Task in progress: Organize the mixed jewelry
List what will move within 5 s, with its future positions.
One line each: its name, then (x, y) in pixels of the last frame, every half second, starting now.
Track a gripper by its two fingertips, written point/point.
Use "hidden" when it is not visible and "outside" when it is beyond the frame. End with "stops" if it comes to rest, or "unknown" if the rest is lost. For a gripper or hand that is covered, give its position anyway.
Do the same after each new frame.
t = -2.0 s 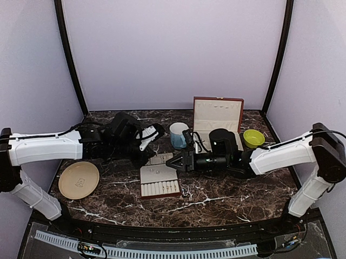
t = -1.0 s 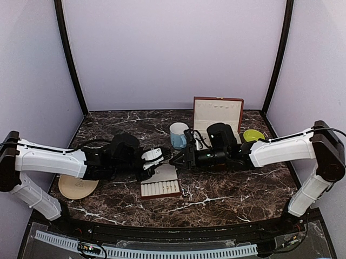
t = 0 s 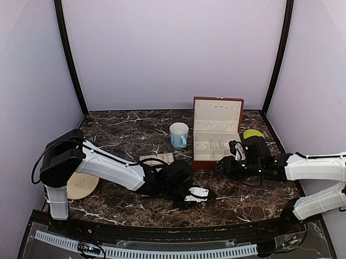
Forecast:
small stud earring: (204, 204) (204, 204) (204, 204) (204, 204) (204, 204) (204, 204) (203, 196) (198, 173) (193, 150) (179, 130) (171, 128)
robot's left gripper: (200, 199)/(199, 203) (198, 195)/(197, 202) (179, 160)/(184, 168) (177, 164)/(183, 169) (174, 164)/(180, 168) (172, 165)/(178, 169) (172, 164)/(177, 168) (169, 160)/(175, 164) (157, 143)/(166, 143) (167, 142)/(170, 139) (173, 137)/(172, 137)
robot's right gripper: (212, 168)/(219, 172) (213, 171)/(220, 175) (205, 192)/(213, 192) (205, 203)/(214, 201) (205, 202)/(213, 200) (204, 198)/(210, 197) (207, 199)/(210, 198) (208, 197)/(208, 197) (194, 149)/(195, 149) (179, 124)/(179, 124) (171, 130)/(171, 130)

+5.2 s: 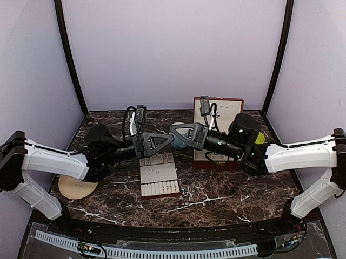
small stud earring: (170, 128) (170, 129) (170, 130) (170, 130) (171, 131) (171, 133) (171, 133) (171, 135) (170, 141) (155, 149) (148, 165)
robot's left gripper: (173, 137)/(172, 137) (172, 135)/(171, 135) (171, 134)/(171, 133) (171, 134)/(170, 133) (172, 136)/(171, 135) (172, 136)/(171, 135) (172, 135)/(171, 135) (171, 136)/(171, 136) (170, 141)/(170, 141) (152, 149)/(153, 149) (144, 168)/(146, 168)
robot's right gripper: (170, 129)/(171, 129) (170, 130)/(170, 130) (169, 130)/(170, 130) (170, 130)/(170, 130) (170, 129)/(170, 129) (170, 129)/(170, 129) (170, 129)/(170, 129) (169, 130)/(171, 130) (170, 127)/(175, 128) (178, 130)/(183, 131) (183, 135)/(189, 135)

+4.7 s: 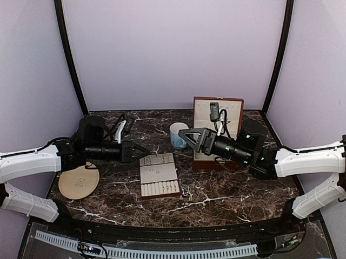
small stud earring: (150, 152) (147, 171) (147, 178) (147, 183) (146, 183) (144, 181) stops
robot's left gripper: (147, 153)/(149, 153) (144, 170)/(146, 171) (146, 177)/(148, 178) (145, 183)/(147, 184) (145, 182)/(147, 182) (141, 180)/(143, 180) stops
robot's right gripper: (180, 132)/(185, 133) (185, 136)/(190, 137) (188, 134)/(193, 135) (188, 135)/(194, 135) (189, 136)/(194, 136) stops

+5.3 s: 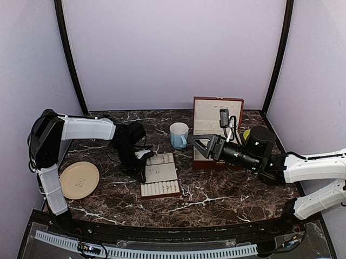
robot's left gripper: (142, 182)/(144, 182) (142, 181)/(145, 182) (142, 181)/(144, 181) (141, 181)/(146, 182) (141, 179)/(148, 181) (139, 174)/(147, 176) (133, 177)/(144, 179) (137, 179)/(145, 180) stops

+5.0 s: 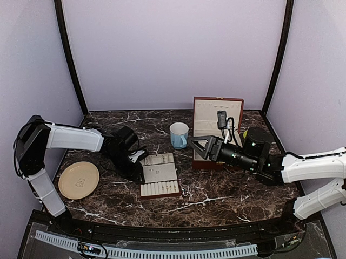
small stud earring: (197, 193) (197, 193) (197, 193) (197, 193) (197, 193) (197, 193) (197, 193) (196, 190) (193, 171) (186, 157) (181, 152)
robot's left gripper: (138, 181)/(143, 182) (134, 167)/(144, 170) (119, 139)/(131, 140) (113, 130)/(125, 132) (113, 130)/(125, 133) (113, 130)/(125, 133) (113, 131)/(125, 133) (115, 129)/(126, 132) (139, 144)/(147, 148) (162, 156)/(169, 160) (176, 159)/(181, 162)
robot's right gripper: (188, 140)/(194, 140) (190, 145)/(198, 146) (193, 170)/(205, 170) (200, 188)/(209, 187) (200, 192)/(207, 191) (198, 189)/(204, 187) (201, 188)/(206, 187) (199, 186)/(204, 185) (194, 170)/(198, 170) (186, 156)/(190, 157) (181, 150)/(185, 152)

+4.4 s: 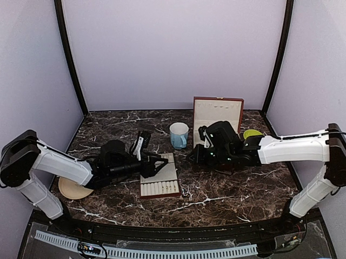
small stud earring: (187, 158) (182, 153) (179, 151) (178, 152) (178, 152) (178, 152) (177, 155) (162, 151) (150, 141) (152, 152) (152, 154)
robot's left gripper: (160, 156)/(167, 161) (175, 159)/(181, 163) (180, 158)/(183, 160) (181, 157)/(183, 158) (182, 156)/(183, 157) (182, 156)/(182, 157) (180, 158)/(180, 159) (162, 156)/(162, 156) (150, 147)/(150, 148) (152, 159)/(152, 160) (153, 161)/(153, 161)
robot's right gripper: (187, 158)/(191, 159) (182, 151)/(185, 152) (180, 150)/(183, 152) (179, 151)/(182, 152) (178, 150)/(181, 152) (177, 151)/(181, 152) (173, 149)/(183, 153) (179, 144)/(189, 147) (173, 140)/(183, 143) (157, 150)/(163, 151) (151, 153)/(157, 154)

